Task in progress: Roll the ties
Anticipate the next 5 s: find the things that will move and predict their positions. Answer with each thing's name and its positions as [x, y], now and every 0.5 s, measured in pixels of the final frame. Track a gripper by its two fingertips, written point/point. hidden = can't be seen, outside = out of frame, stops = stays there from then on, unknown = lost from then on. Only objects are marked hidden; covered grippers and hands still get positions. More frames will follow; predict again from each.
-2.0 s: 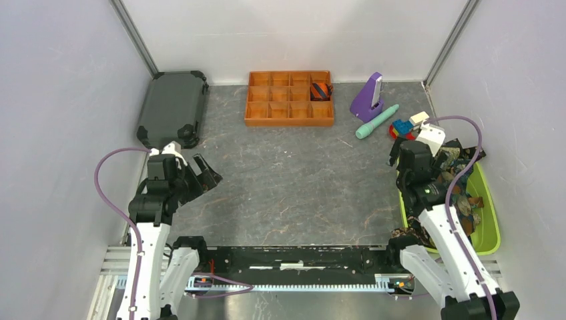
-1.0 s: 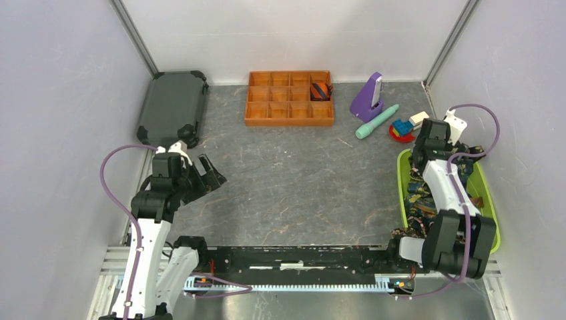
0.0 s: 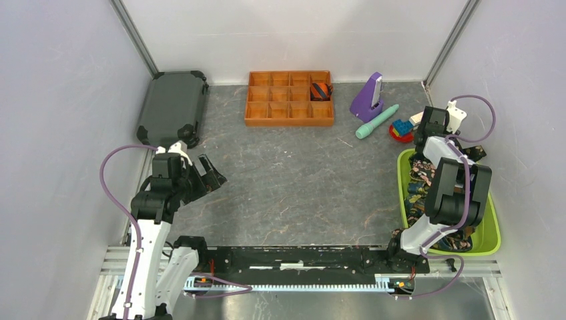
olive patterned tie: hidden hidden hidden hidden [447, 132] [432, 88] [391, 95] [398, 94] [324, 172] [311, 178] [302, 182]
robot's right gripper: [438, 147]/[445, 152] [442, 147]/[453, 153] [448, 155]/[448, 155] [459, 132]/[459, 132] [464, 78]/[464, 78] [452, 45]/[452, 45] [417, 74]/[417, 74] [393, 61]/[393, 61] [292, 172]/[292, 172] [240, 200]/[252, 187] [290, 166]/[306, 158]

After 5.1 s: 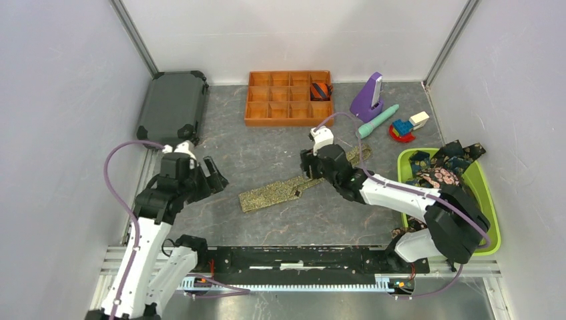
olive patterned tie: [301, 183] [301, 183] [301, 183] [301, 184] [303, 184] [302, 185] [290, 201] [278, 213] [277, 201] [282, 190] [283, 192]
robot's left gripper: [207, 190]/[227, 182] [253, 191]/[276, 192] [278, 191]/[297, 193] [283, 194]/[294, 196] [286, 195]/[291, 195] [277, 193]/[277, 193] [237, 178]/[237, 178] [236, 150]/[236, 150] [245, 119]/[246, 118] [213, 126]/[228, 115] [255, 156]/[264, 154]
robot's right gripper: [301, 165]/[316, 159] [315, 172]/[323, 169] [322, 175]/[329, 173] [319, 166]/[326, 164] [313, 166]/[318, 165] [315, 169]/[318, 168] [313, 191]/[316, 190] [293, 221]/[296, 220] [287, 225]/[294, 220] [301, 198]/[310, 193] [321, 213]/[325, 211]

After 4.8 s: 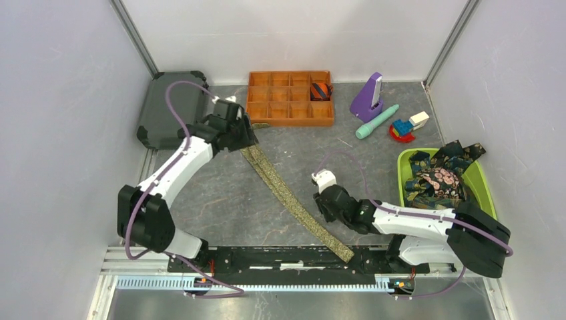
olive patterned tie: [283, 192] [280, 194] [266, 203] [260, 203] [256, 203] [256, 203] [269, 201] [284, 196] [292, 196] [296, 196] [297, 195]
robot's left gripper: [244, 144]/[256, 141] [256, 177]/[262, 176] [255, 172]/[259, 171] [236, 174]/[247, 172] [251, 199]/[259, 197] [259, 220]/[266, 219] [263, 222]/[268, 221] [263, 218]/[267, 217] [260, 212]/[265, 212] [262, 208]/[269, 209] [280, 199]/[285, 199]
robot's right gripper: [320, 209]/[325, 205] [313, 219]/[314, 218] [265, 240]/[265, 240] [274, 221]/[274, 221] [260, 161]/[260, 161] [244, 158]/[244, 158] [272, 158]/[272, 158] [311, 169]/[311, 169] [334, 166]/[338, 167] [345, 193]/[359, 194] [355, 193]/[372, 197]

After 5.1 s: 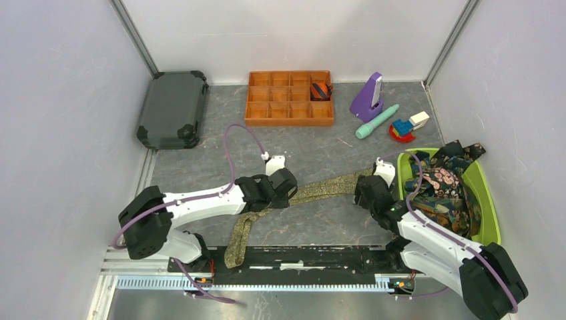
olive patterned tie: [297, 194] [297, 194] [297, 194] [297, 194] [296, 194] [295, 194] [295, 194] [296, 194] [298, 191] [302, 182] [302, 179]
robot's left gripper: [282, 199]/[287, 199] [278, 206]/[282, 207] [279, 206]/[283, 206] [279, 206]/[283, 206] [272, 207]/[277, 207] [256, 209]/[266, 209] [254, 212]/[263, 212] [261, 223]/[267, 223] [267, 216]/[273, 216] [257, 202]/[262, 201] [239, 198]/[245, 197]
robot's right gripper: [357, 194]/[374, 197] [364, 190]/[377, 192] [368, 188]/[374, 189] [371, 185]/[371, 185] [367, 178]/[367, 178] [363, 176]/[363, 176] [362, 176]/[364, 176] [343, 171]/[348, 170] [341, 178]/[343, 178] [350, 168]/[352, 168] [355, 166]/[356, 166]

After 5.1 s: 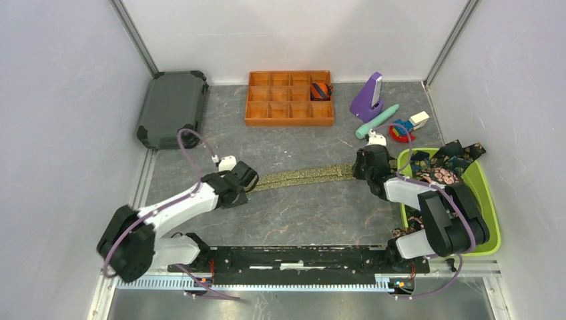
robot's left gripper: [232, 201]/[239, 199] [199, 204]/[216, 189] [203, 207]/[211, 190] [208, 203]/[213, 192] [208, 197]/[209, 196] [202, 208]/[206, 196] [196, 203]/[203, 187] [200, 204]/[208, 191] [198, 204]/[205, 192] [202, 207]/[207, 198] [205, 197]/[205, 197]
robot's right gripper: [354, 167]/[357, 167] [334, 168]/[340, 167] [331, 170]/[337, 169] [331, 175]/[337, 174] [330, 176]/[336, 175] [328, 181]/[334, 179] [298, 177]/[303, 174] [267, 187]/[267, 187] [256, 184]/[256, 184] [259, 181]/[259, 181] [266, 183]/[266, 183]

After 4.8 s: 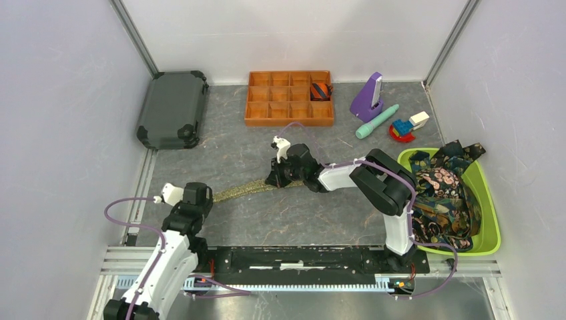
robot's left gripper: [205, 202]/[206, 201] [203, 190]/[203, 190] [195, 191]/[203, 179] [189, 195]/[193, 185] [194, 191]/[196, 185] [195, 193]/[197, 187] [196, 193]/[196, 193] [193, 197]/[197, 186] [193, 194]/[197, 187] [194, 190]/[196, 185] [196, 188]/[196, 188]
robot's right gripper: [266, 182]/[266, 182] [266, 182]/[266, 182] [260, 178]/[260, 178] [260, 180]/[260, 180] [262, 181]/[262, 181] [262, 182]/[262, 182] [262, 182]/[262, 182] [238, 177]/[238, 177] [246, 190]/[246, 190] [248, 191]/[248, 191] [239, 184]/[239, 184]

